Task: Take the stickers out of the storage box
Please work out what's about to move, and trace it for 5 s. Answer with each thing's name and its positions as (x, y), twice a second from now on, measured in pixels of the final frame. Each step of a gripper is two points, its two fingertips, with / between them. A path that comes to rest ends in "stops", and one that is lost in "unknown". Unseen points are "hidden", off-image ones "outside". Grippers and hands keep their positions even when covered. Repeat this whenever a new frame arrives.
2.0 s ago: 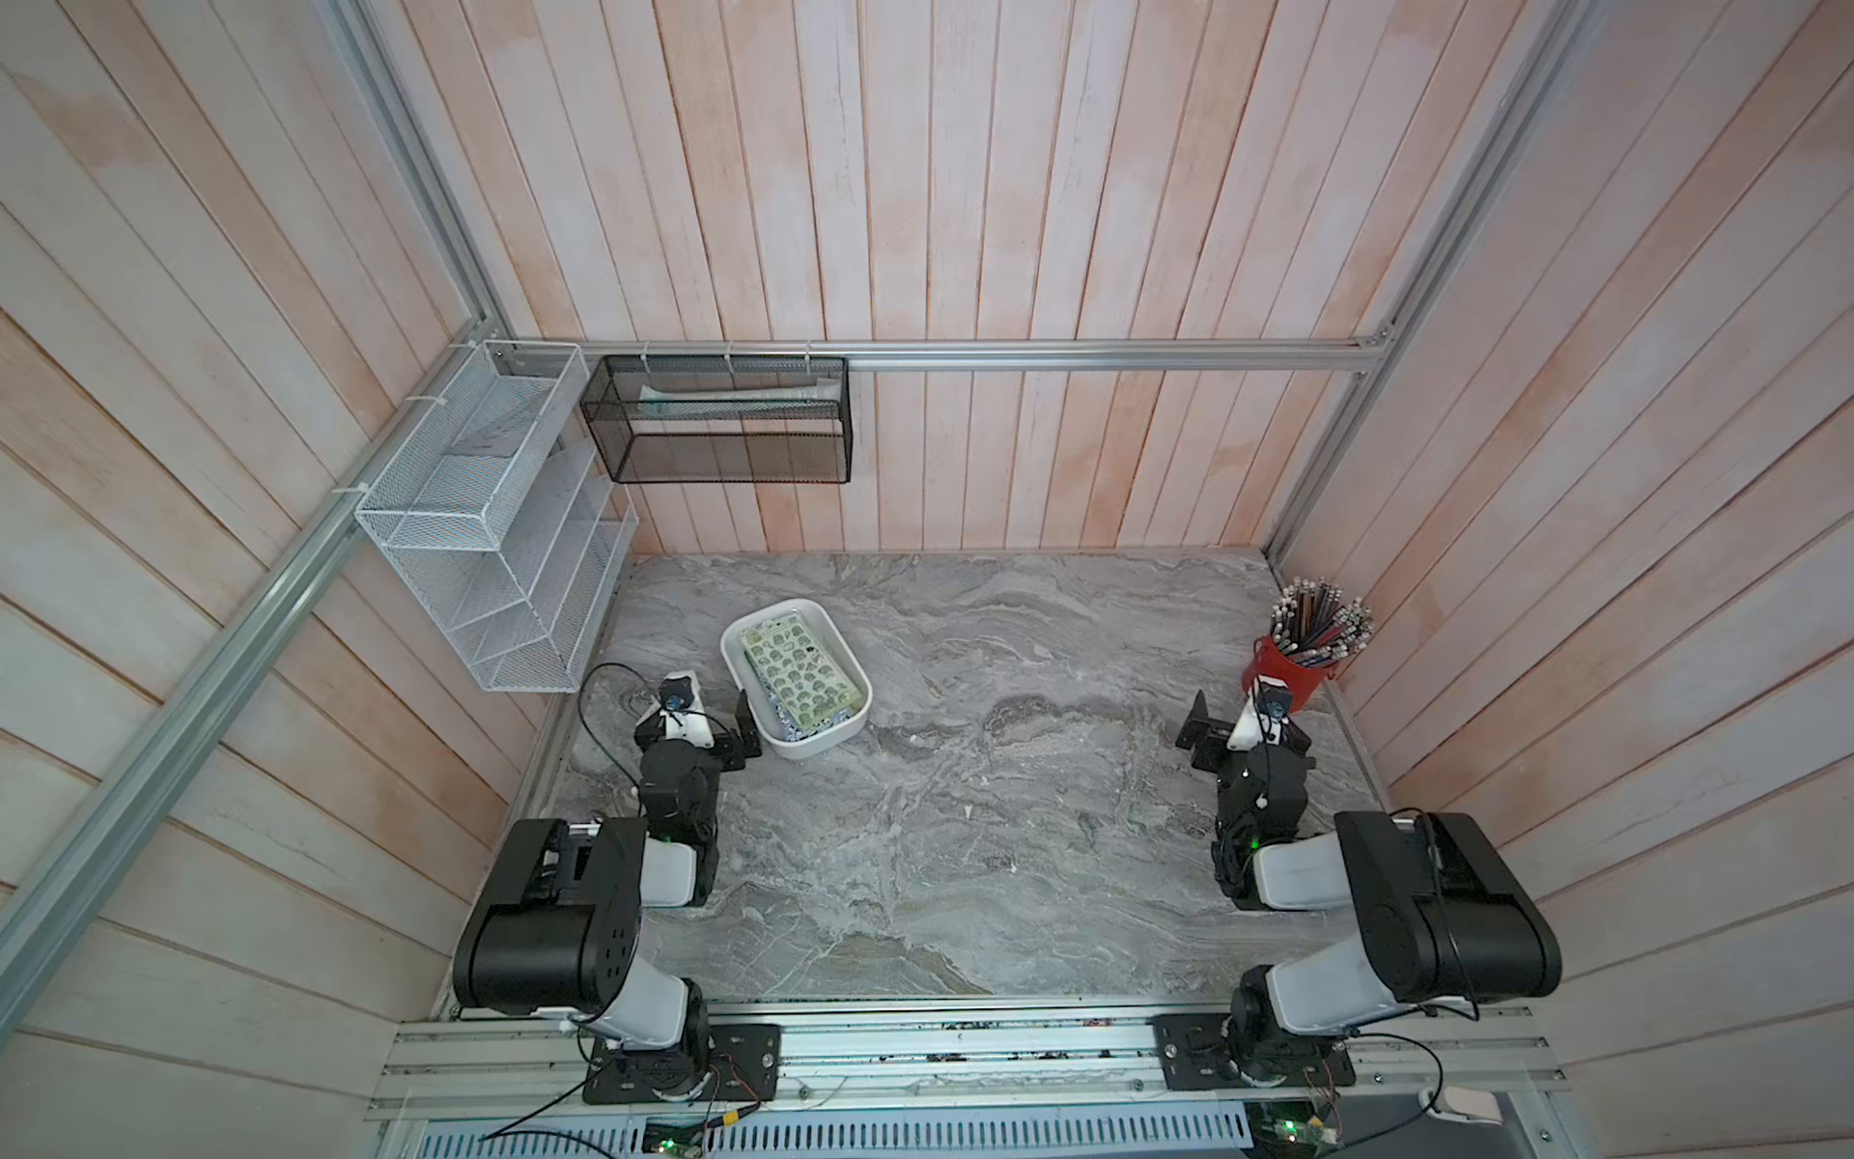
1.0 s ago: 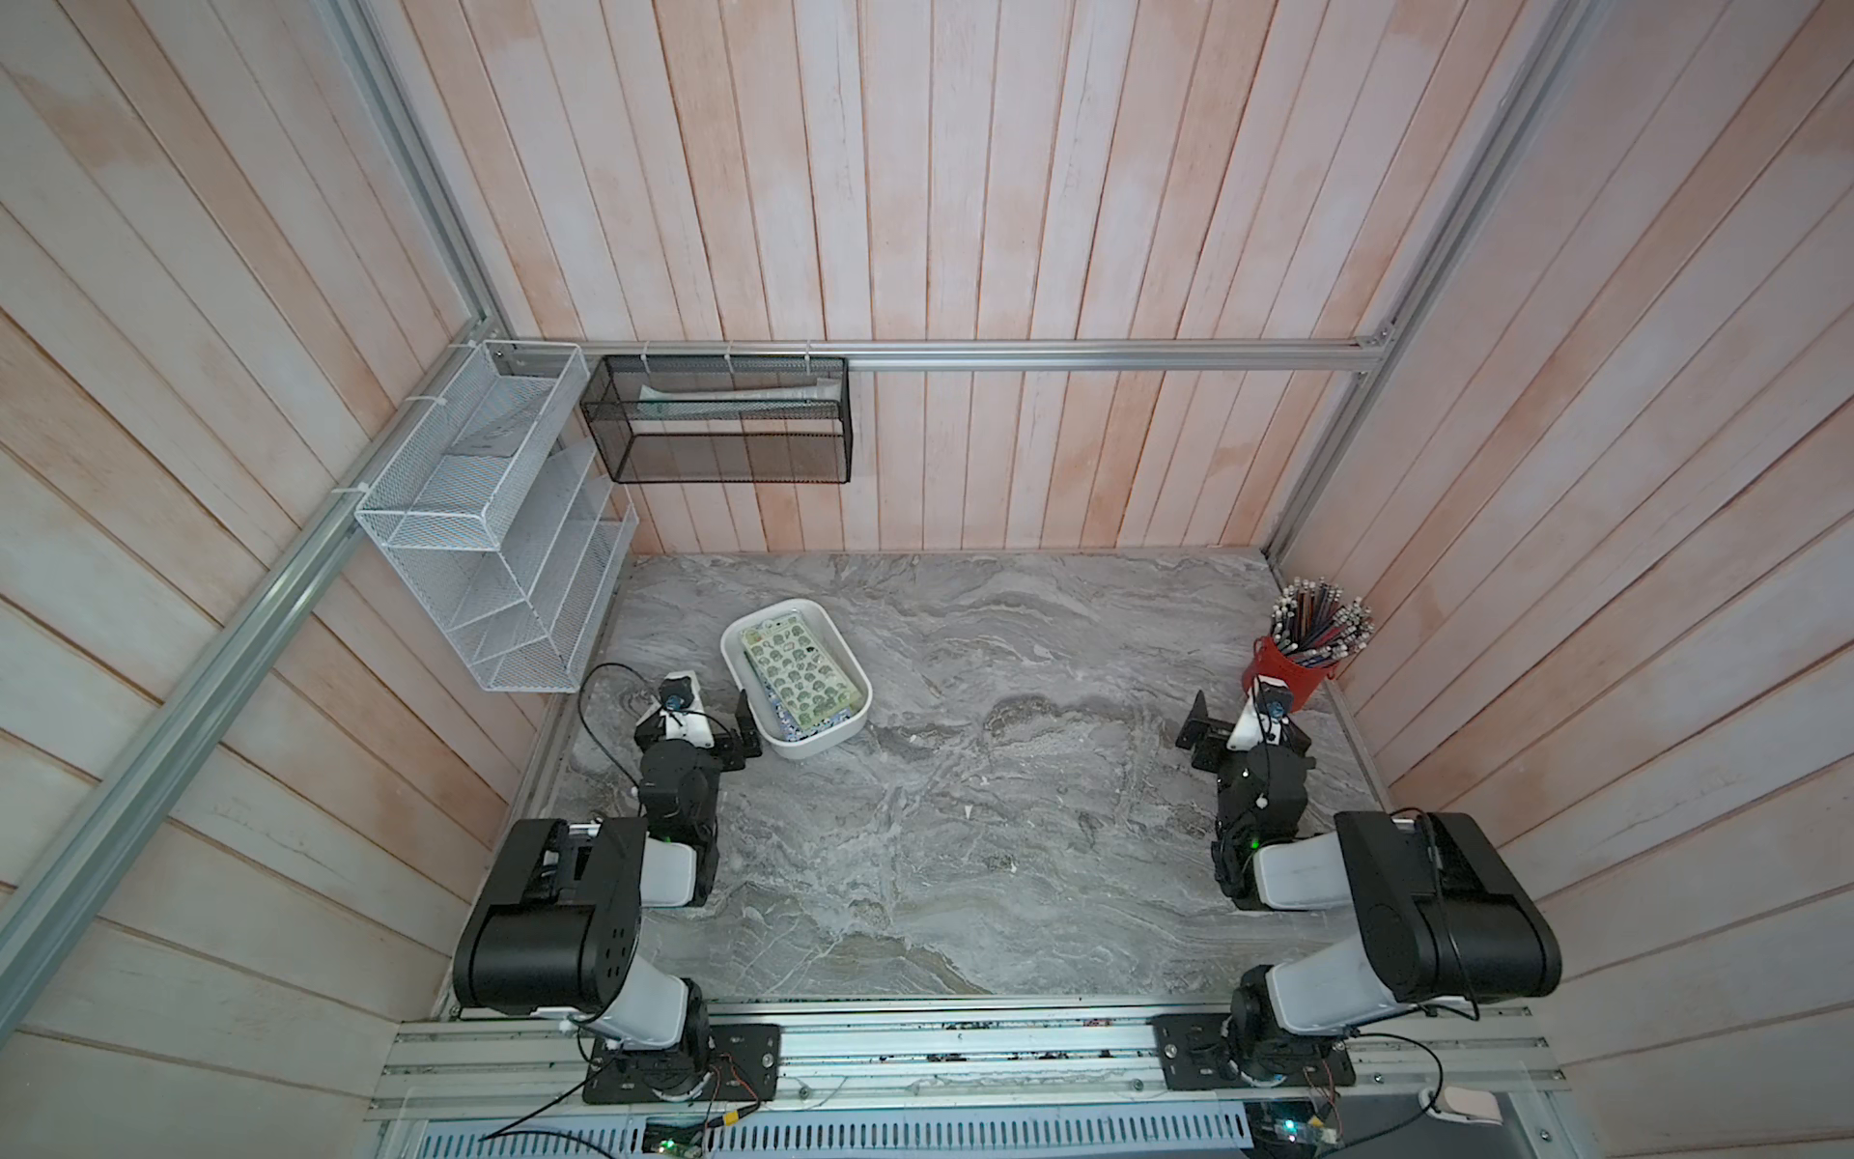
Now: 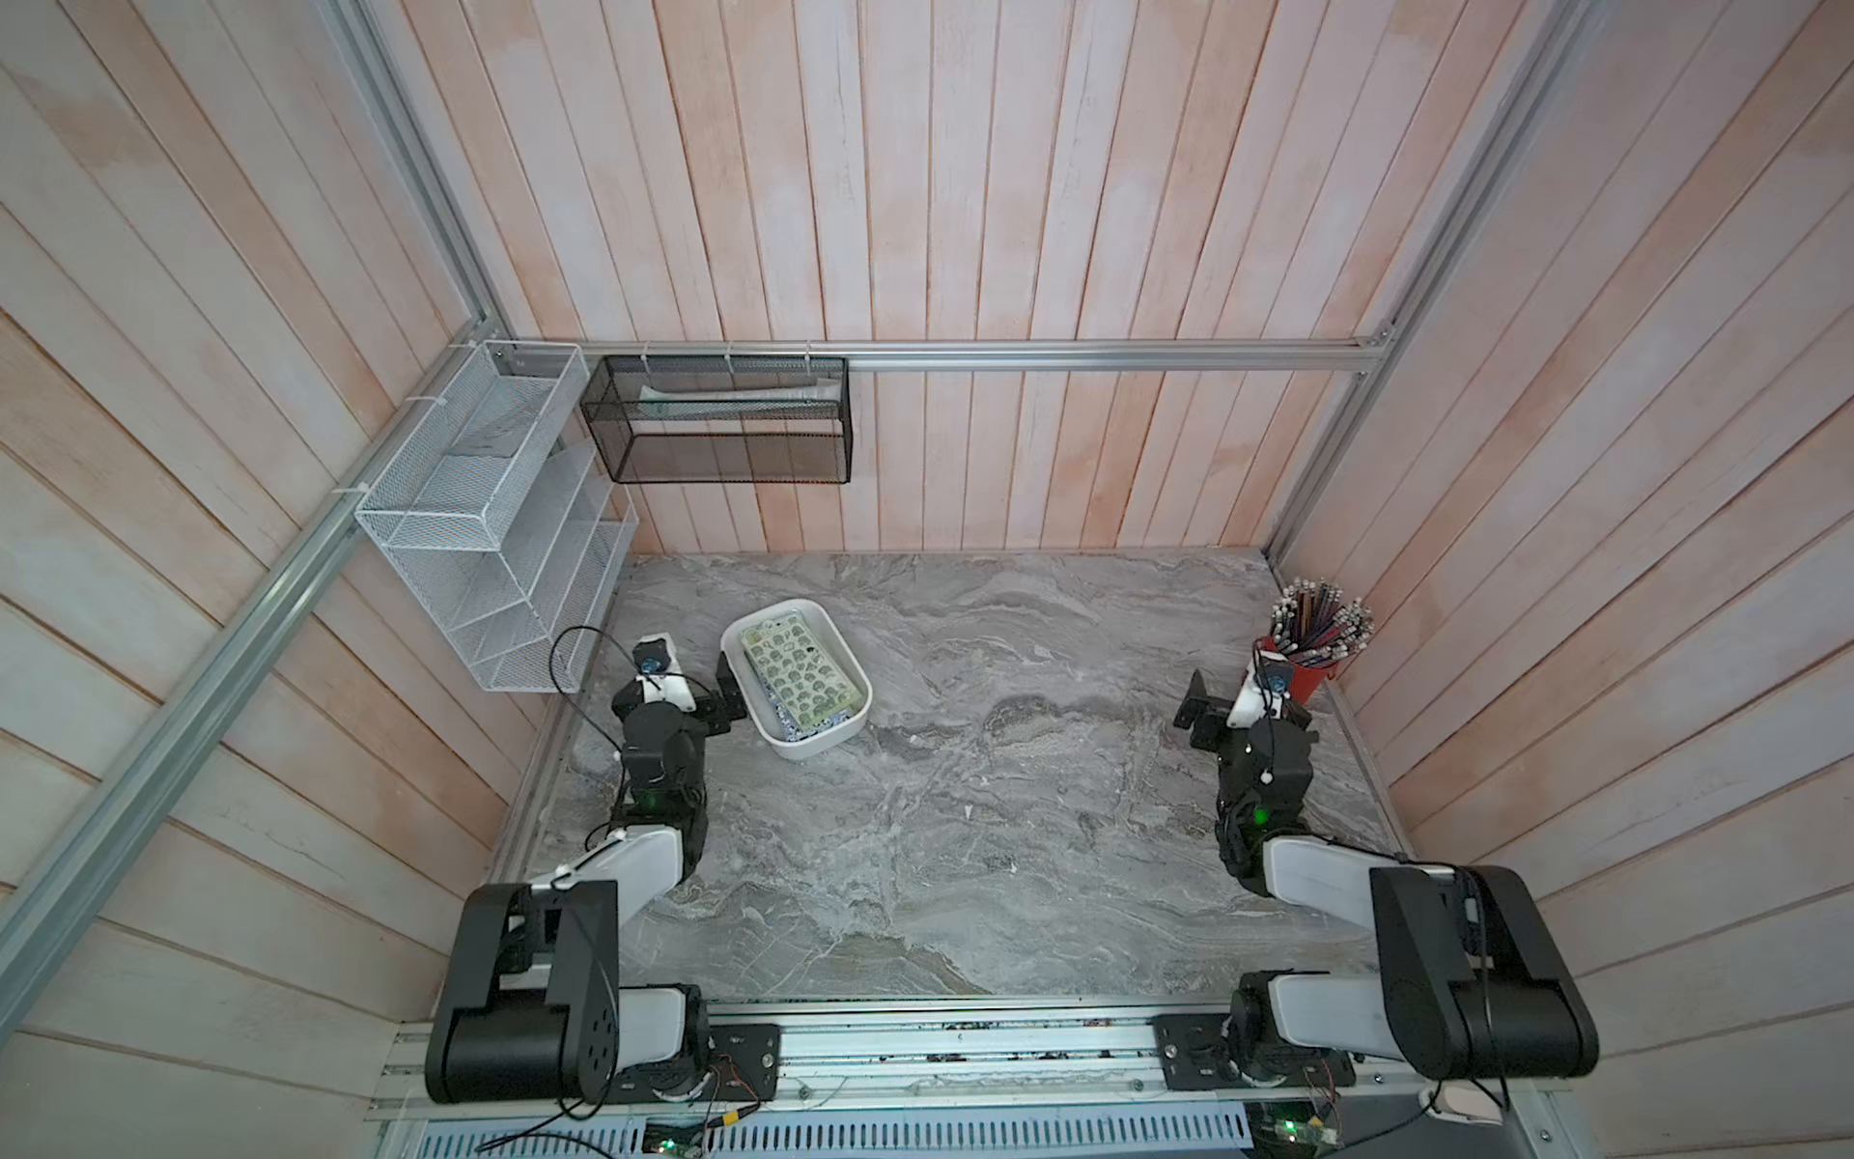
white storage box: (797, 678) (797, 678) (798, 679) (799, 681) (854, 695) (908, 703) (922, 700) stops
green sticker sheet: (802, 675) (802, 675) (802, 676) (802, 678) (854, 690) (906, 695) (919, 693) stops
blue sticker sheet: hidden hidden hidden hidden (866, 704) (906, 709) (919, 706) stops
robot's left gripper: (650, 670)/(723, 656) (675, 632)/(727, 605) (711, 699)/(749, 677) (739, 690)/(743, 687) (787, 699)/(791, 697) (852, 701)/(856, 699) (859, 704)/(863, 702) stops
robot's right gripper: (1199, 672)/(1273, 688) (1086, 603)/(1153, 603) (1015, 663)/(1073, 658) (997, 666)/(1052, 660) (975, 655)/(1001, 649) (931, 680)/(949, 676) (936, 696)/(953, 691) (915, 702)/(951, 690) (902, 696)/(932, 687) (922, 671)/(951, 663) (922, 689)/(951, 681)

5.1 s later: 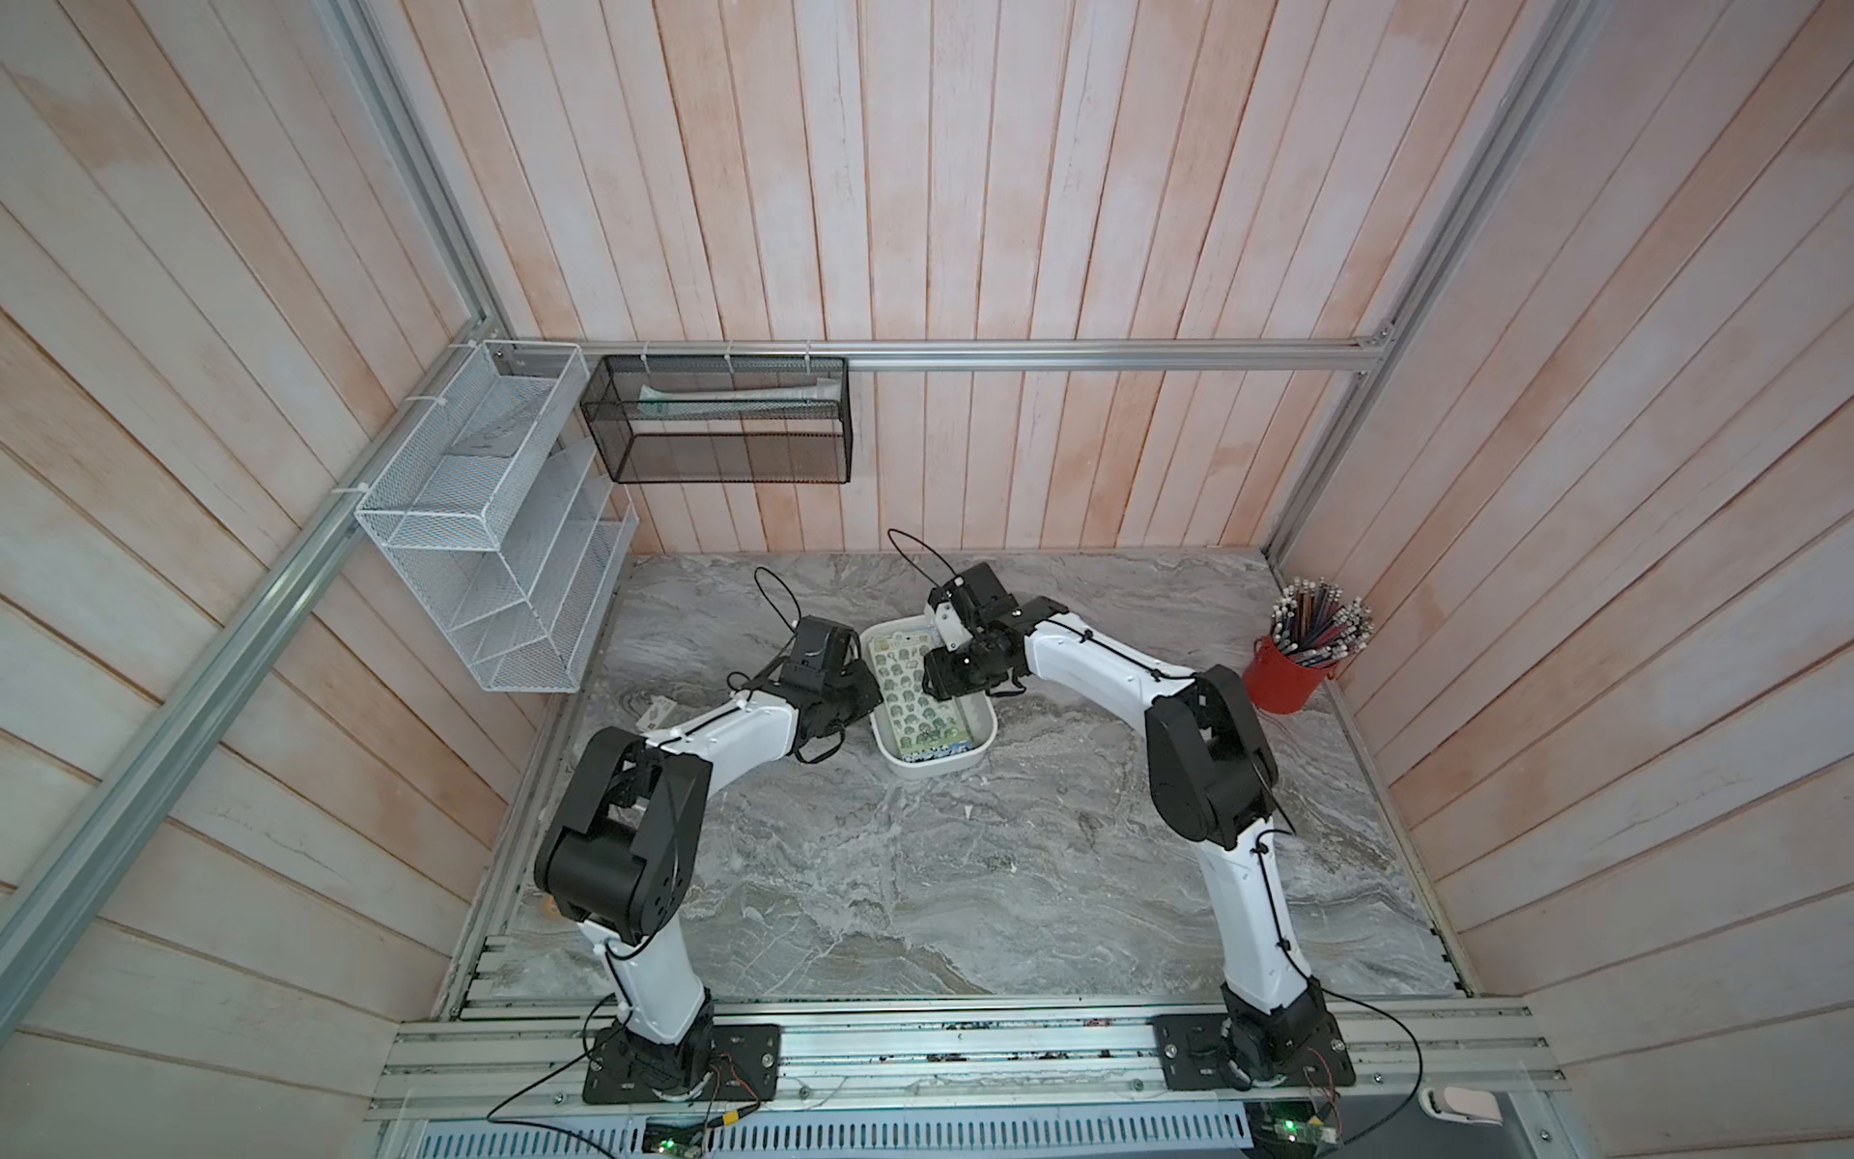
green sticker sheet: (921, 695) (921, 695) (914, 686) (910, 679) (910, 676) (921, 691) (925, 695) (927, 695) (921, 695) (916, 687) (956, 635)
robot's right gripper: (922, 688)/(949, 681) (922, 689)/(942, 684) (924, 680)/(936, 677) (933, 681)/(933, 681) (933, 671)/(934, 670) (933, 671)/(948, 668) (937, 688)/(952, 685) (930, 686)/(949, 683) (933, 689)/(941, 688) (932, 680)/(932, 680) (982, 629)/(982, 629)

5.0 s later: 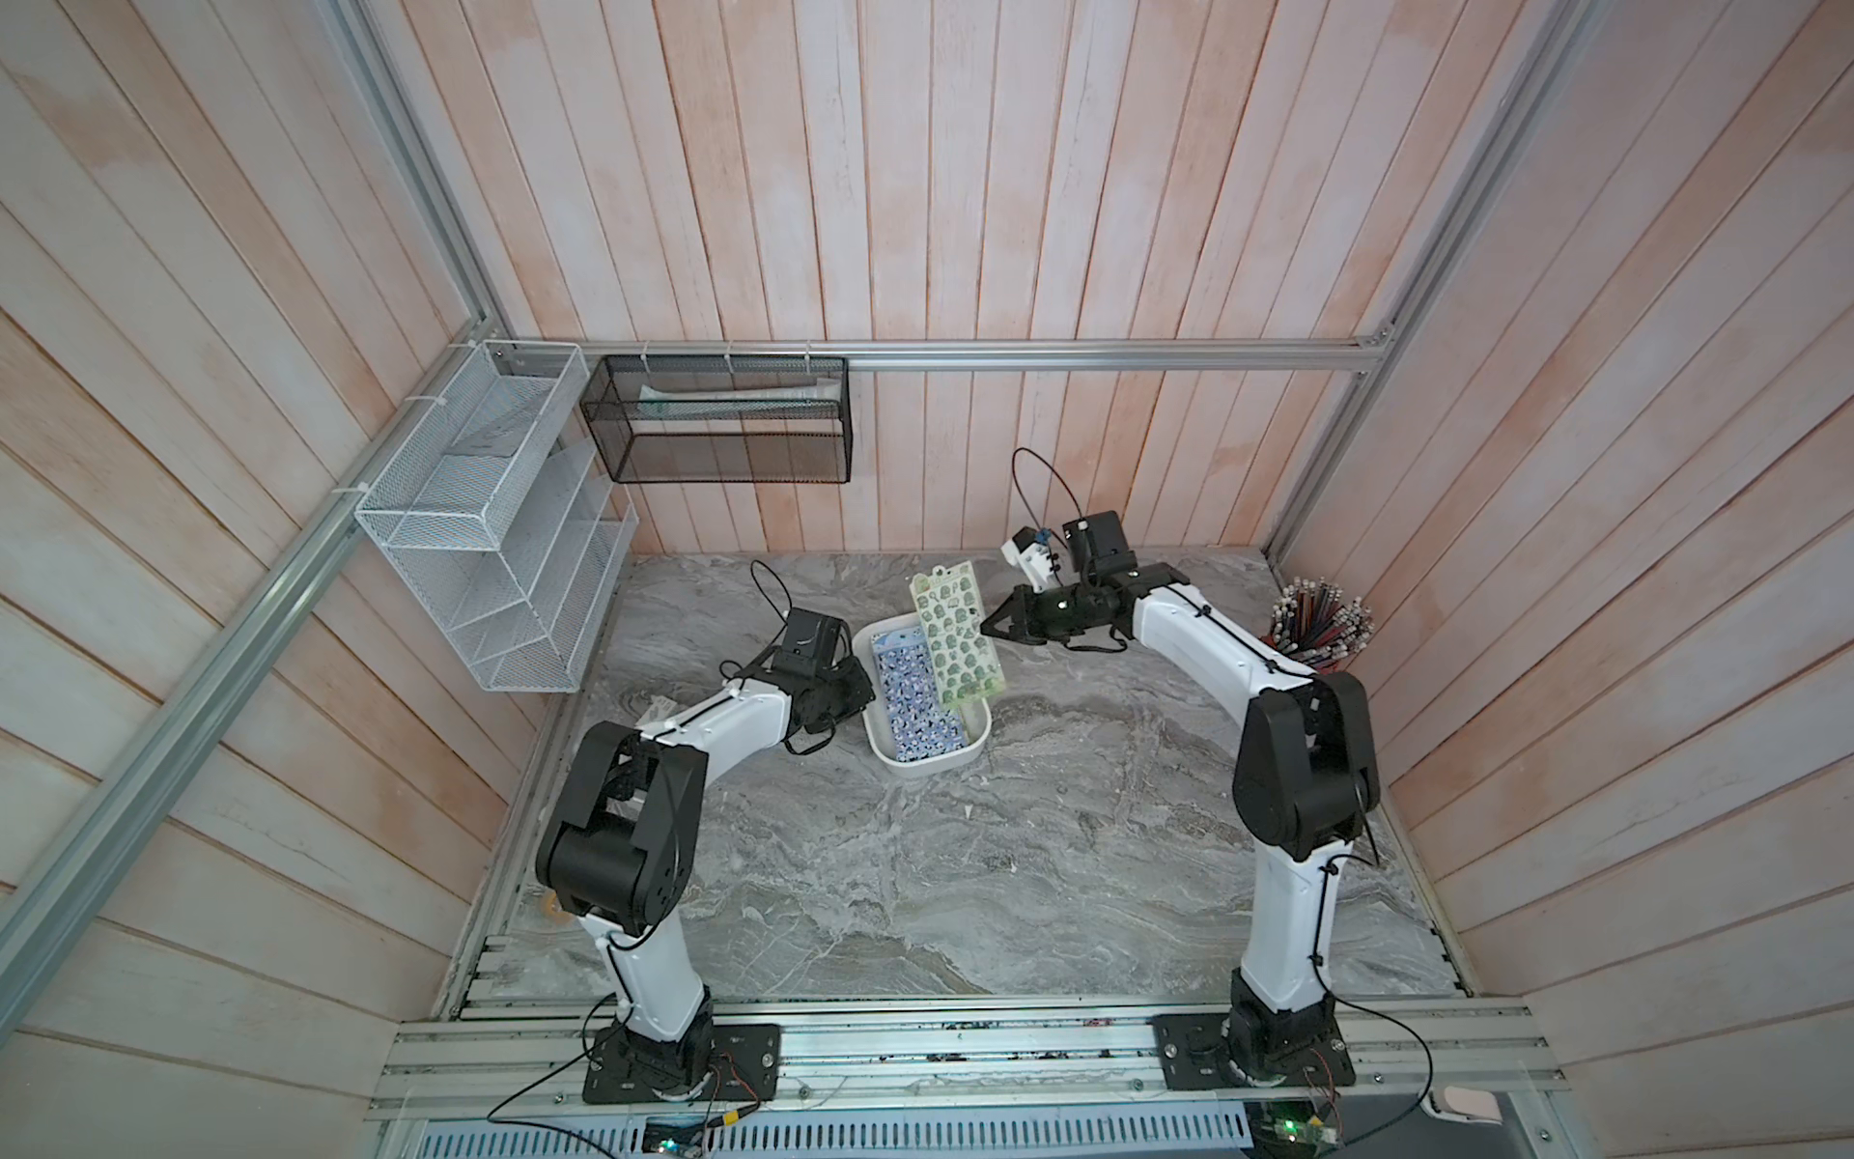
white storage box: (921, 693) (904, 701) (887, 709) stops
green sticker sheet: (956, 635) (1034, 632) (1113, 630) (1144, 631) stops
blue sticker sheet: (918, 695) (901, 703) (884, 710) (876, 712) (873, 711) stops
robot's left gripper: (861, 696)/(864, 695) (832, 710)/(836, 708) (825, 713)/(828, 711) stops
robot's right gripper: (982, 629)/(982, 629) (1114, 569)/(1114, 569) (1162, 609)/(1163, 609) (1172, 636)/(1182, 637) (1168, 617)/(1187, 619) (1024, 556)/(1037, 554) (914, 646)/(915, 646) (890, 688)/(897, 686) (875, 693)/(898, 684) (868, 698)/(886, 692) (870, 705)/(883, 703)

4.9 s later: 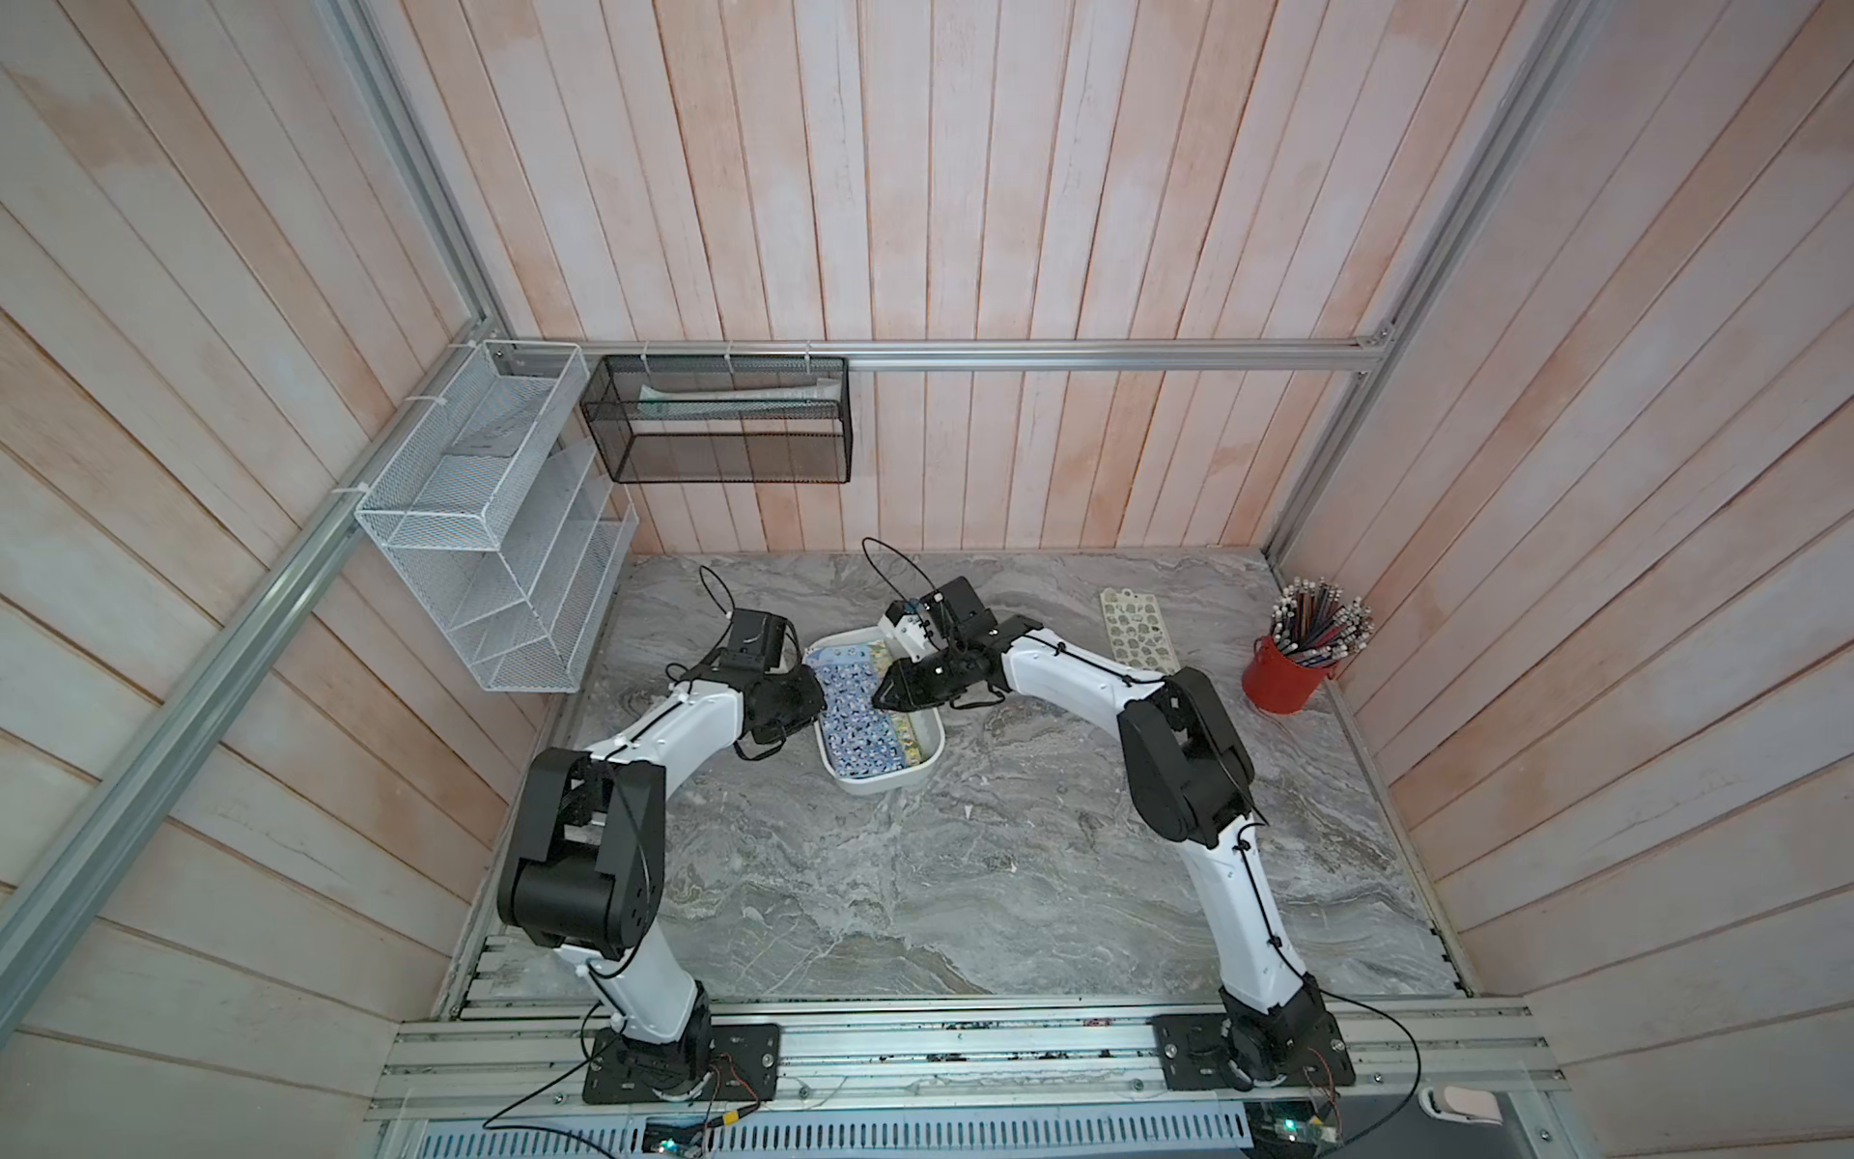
blue sticker sheet: (857, 710) (860, 710) (857, 710) (857, 710) (857, 710) (872, 692) (887, 674) (962, 635) (1046, 625) (1072, 635) (1072, 642)
robot's right gripper: (871, 705)/(883, 703) (868, 695)/(891, 690) (853, 697)/(881, 688) (857, 692)/(877, 685) (866, 696)/(874, 694) (877, 702)/(877, 702) (898, 670)/(898, 670) (980, 597)/(980, 597) (1072, 610)/(1072, 610) (1101, 618)/(1102, 618) (1100, 616)/(1102, 616)

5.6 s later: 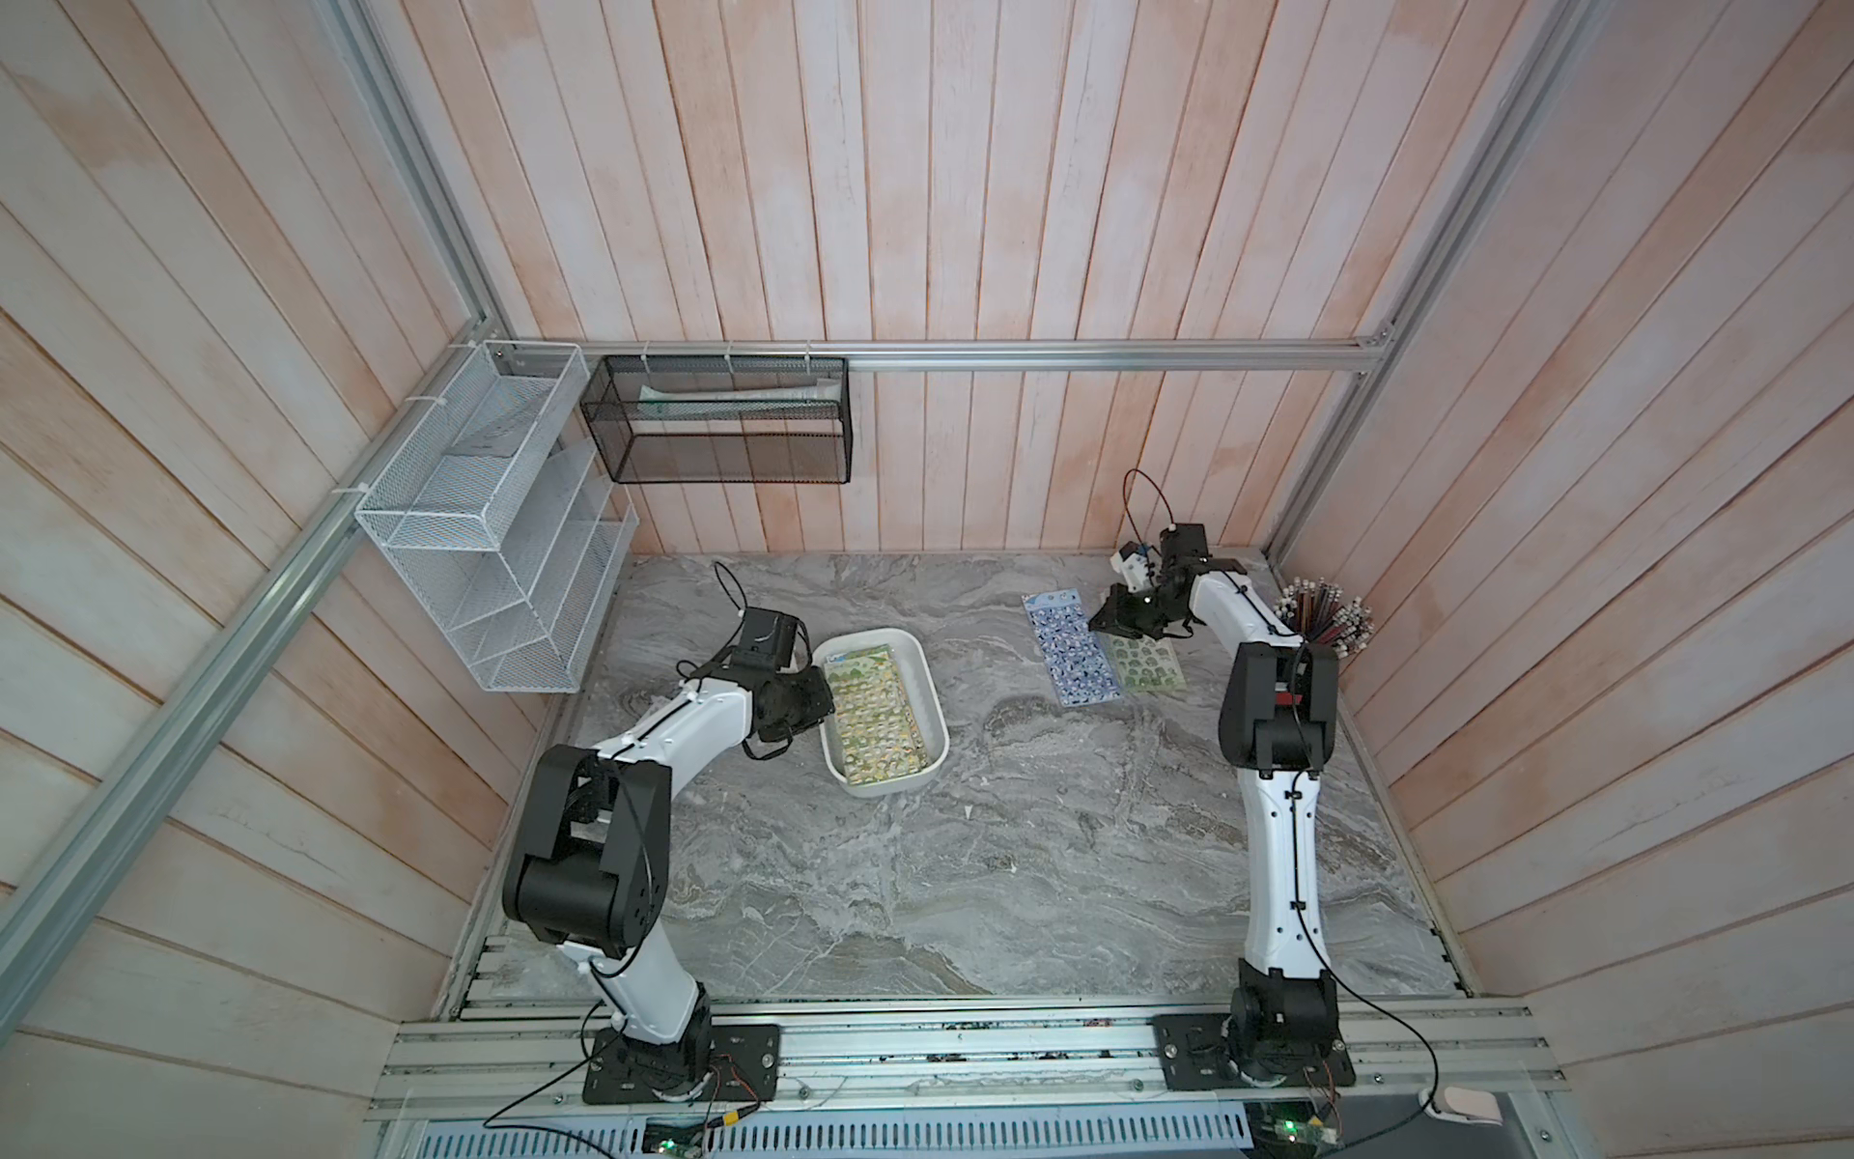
robot's left gripper: (821, 711)/(825, 710) (822, 711)/(825, 709) (822, 711)/(826, 709) (822, 710)/(826, 709) (823, 711)/(826, 709) (822, 711)/(825, 710) (815, 682)/(840, 674) (842, 693)/(864, 686) (833, 722)/(862, 714) (833, 737)/(869, 728) (834, 738)/(866, 729)
robot's right gripper: (1087, 625)/(1091, 626) (1084, 621)/(1093, 626) (1035, 598)/(1055, 602) (1028, 628)/(1043, 631) (1042, 623)/(1057, 627) (1039, 623)/(1056, 626) (984, 610)/(1008, 610) (931, 704)/(956, 700) (926, 703)/(951, 699) stops

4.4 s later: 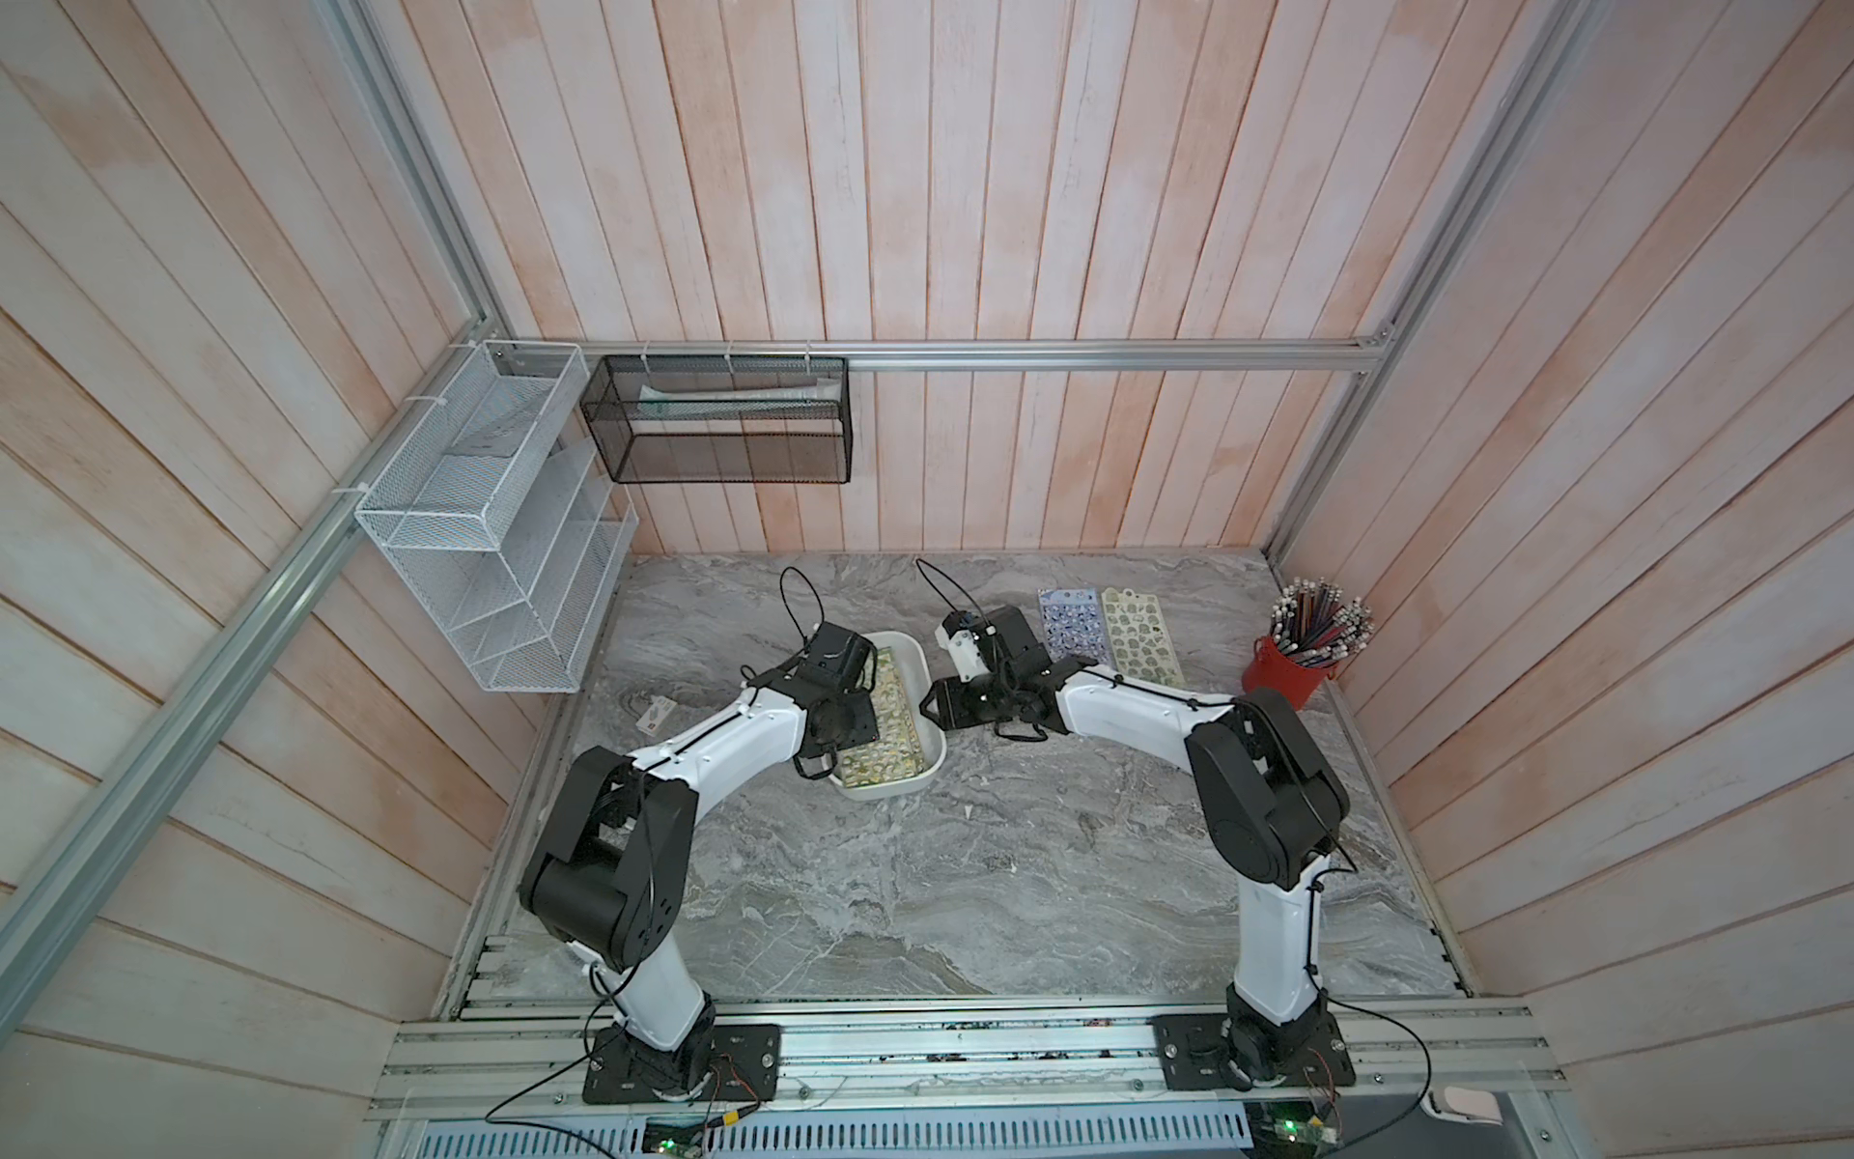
white storage box: (881, 716) (878, 716) (876, 716) (876, 716) (878, 716) (880, 716) (881, 716) (883, 718) (892, 732) (955, 738) (1054, 721)
yellow-green sticker sheet: (875, 719) (877, 717) (880, 716) (882, 712) (884, 705) (886, 698) (884, 688) (873, 673) (834, 651) (867, 617) (895, 582)
multicolored animal sticker sheet: hidden hidden hidden hidden hidden (881, 721) (881, 721) (883, 724) (894, 738) (956, 739) (1049, 719)
robot's left gripper: (832, 734)/(868, 724) (833, 738)/(867, 729) (847, 725)/(873, 717) (844, 735)/(873, 726) (844, 736)/(872, 727) (857, 717)/(877, 710) (871, 704)/(876, 702) (860, 696)/(861, 695) (826, 665)/(827, 664) (851, 621)/(852, 620) (892, 606)/(893, 605)
robot's right gripper: (921, 709)/(944, 704) (921, 713)/(943, 708) (919, 716)/(940, 712) (918, 719)/(939, 714) (917, 719)/(936, 715) (917, 719)/(935, 715) (918, 721)/(934, 717) (921, 721)/(933, 719) (935, 725)/(938, 724) (1002, 737)/(1005, 737) (1130, 725)/(1134, 726)

